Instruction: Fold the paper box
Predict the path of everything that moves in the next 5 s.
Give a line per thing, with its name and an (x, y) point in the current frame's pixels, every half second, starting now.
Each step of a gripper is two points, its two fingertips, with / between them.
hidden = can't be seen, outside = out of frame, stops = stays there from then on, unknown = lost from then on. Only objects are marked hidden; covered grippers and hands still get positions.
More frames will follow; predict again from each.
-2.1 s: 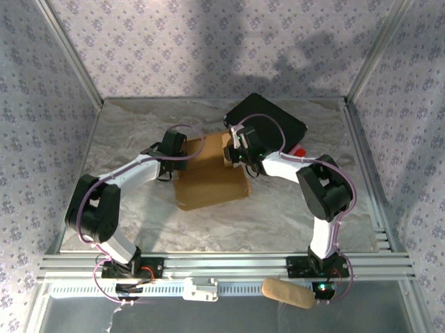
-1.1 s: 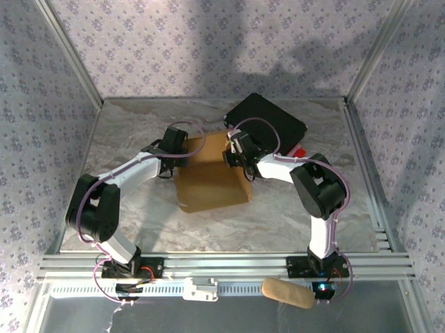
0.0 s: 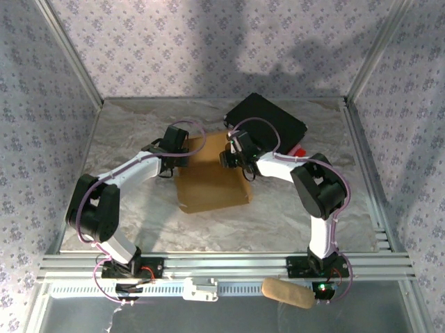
brown cardboard box: (210, 173) (208, 175) (209, 175) (210, 175) (211, 174) (212, 173) (212, 173) (213, 178) (214, 183) stops
robot's left gripper: (178, 156)/(179, 156) (177, 156)/(178, 156) (179, 156)/(180, 156) (180, 155)/(180, 155) (180, 155)/(180, 155) (180, 155)/(181, 155) (180, 155)/(180, 155) (181, 160)/(182, 160) (180, 165)/(181, 165) (178, 164)/(179, 164) (180, 170)/(181, 170)
robot's right gripper: (223, 158)/(233, 156) (219, 161)/(232, 159) (235, 161)/(246, 161) (237, 163)/(250, 162) (235, 162)/(249, 161) (241, 163)/(246, 162) (238, 166)/(245, 165) (252, 155)/(260, 156) (250, 165)/(257, 166) (251, 160)/(259, 159) (247, 164)/(256, 161)

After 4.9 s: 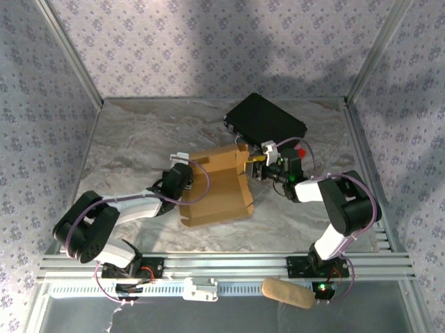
brown cardboard box: (216, 186) (217, 187) (216, 187) (213, 187) (210, 186) (207, 182) (207, 167) (209, 154) (209, 155) (210, 154) (210, 152)
robot's left gripper: (180, 169)/(181, 169) (182, 169)/(183, 169) (183, 169)/(183, 169) (183, 168)/(184, 168) (183, 167)/(184, 167) (179, 159)/(180, 159) (175, 142)/(176, 142) (171, 132)/(171, 132) stops
robot's right gripper: (245, 163)/(253, 160) (265, 153)/(274, 151) (253, 144)/(260, 144) (246, 170)/(252, 169) (242, 178)/(249, 175) (235, 165)/(241, 161) (236, 146)/(243, 142) (247, 152)/(255, 151) (247, 159)/(254, 159) (243, 158)/(245, 160) (247, 152)/(247, 153)

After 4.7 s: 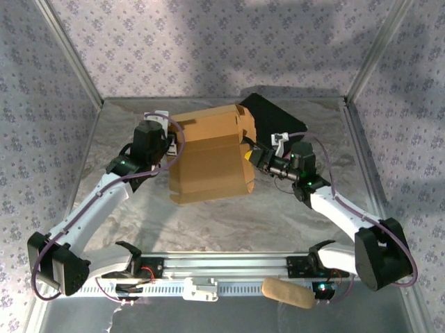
brown cardboard box: (210, 153) (209, 150) (210, 150) (211, 152) (213, 153) (213, 153) (214, 152) (215, 150) (216, 148) (216, 146) (217, 145)
robot's right gripper: (245, 155)/(246, 156) (247, 151)/(247, 151) (265, 136)/(269, 141) (260, 129)/(263, 128) (255, 132)/(257, 128) (245, 132)/(247, 127) (238, 132)/(243, 126) (236, 126)/(241, 122) (234, 123)/(238, 120) (231, 121)/(238, 116) (229, 118)/(238, 111)

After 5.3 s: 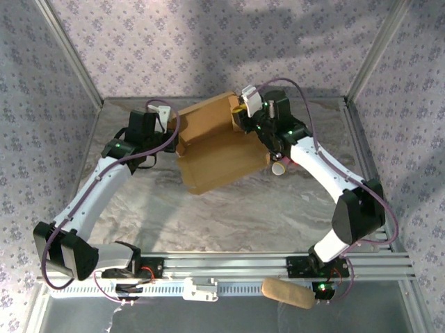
brown cardboard box: (218, 144) (217, 144) (215, 146) (213, 150) (209, 153) (202, 150) (204, 150) (209, 150) (206, 150) stops
robot's left gripper: (176, 136)/(176, 136) (174, 136)/(175, 136) (174, 136)/(175, 136) (174, 135)/(175, 135) (172, 137)/(173, 137) (169, 136)/(176, 135) (163, 136)/(171, 135) (170, 140)/(177, 140) (177, 139)/(183, 139) (179, 134)/(179, 134) (176, 130)/(182, 131)
robot's right gripper: (233, 113)/(237, 110) (233, 112)/(234, 112) (235, 114)/(235, 114) (237, 118)/(238, 118) (238, 122)/(239, 122) (241, 126)/(241, 126) (241, 128)/(242, 128) (245, 130)/(246, 130) (244, 131)/(244, 130) stops

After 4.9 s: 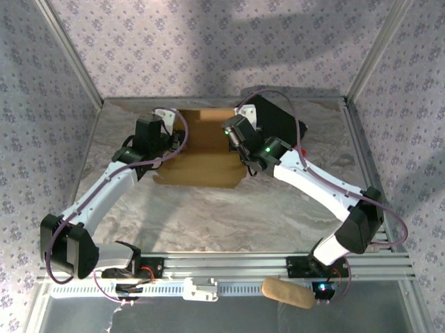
brown cardboard box: (203, 148) (202, 150) (202, 151) (201, 154) (204, 155) (210, 157) (215, 159) (214, 163) (206, 158) stops
robot's left gripper: (177, 132)/(184, 133) (177, 129)/(179, 129) (175, 130)/(176, 130) (169, 135)/(170, 135) (169, 126)/(181, 126) (170, 134)/(183, 136) (176, 133)/(191, 137) (174, 145)/(195, 153) (162, 142)/(183, 147) (165, 146)/(175, 146) (172, 145)/(175, 145)
robot's right gripper: (242, 131)/(243, 131) (241, 130)/(241, 130) (239, 131)/(240, 131) (235, 134)/(236, 134) (237, 135)/(237, 134) (239, 136)/(239, 135) (242, 135)/(242, 135) (241, 137)/(241, 137) (238, 137)/(238, 137) stops

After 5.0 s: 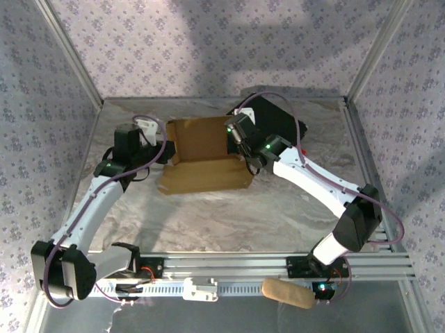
brown cardboard box: (204, 155) (204, 155) (203, 154) (203, 155) (202, 156) (202, 158) (202, 159) (203, 159) (204, 160) (205, 160) (218, 158)
robot's left gripper: (172, 145)/(175, 145) (174, 144)/(175, 145) (175, 142)/(177, 143) (173, 139)/(173, 139) (169, 141)/(170, 141) (167, 137)/(176, 138) (169, 143)/(169, 143) (170, 146)/(171, 146) (168, 148)/(169, 148) (163, 143)/(180, 143) (154, 163)/(169, 156)
robot's right gripper: (237, 137)/(237, 137) (238, 137)/(239, 137) (238, 137)/(239, 137) (238, 137)/(239, 137) (235, 137)/(236, 137) (235, 139)/(236, 139) (235, 139)/(235, 139) (238, 140)/(239, 140) (236, 139)/(237, 139) (243, 140)/(243, 140) (255, 147)/(255, 147)

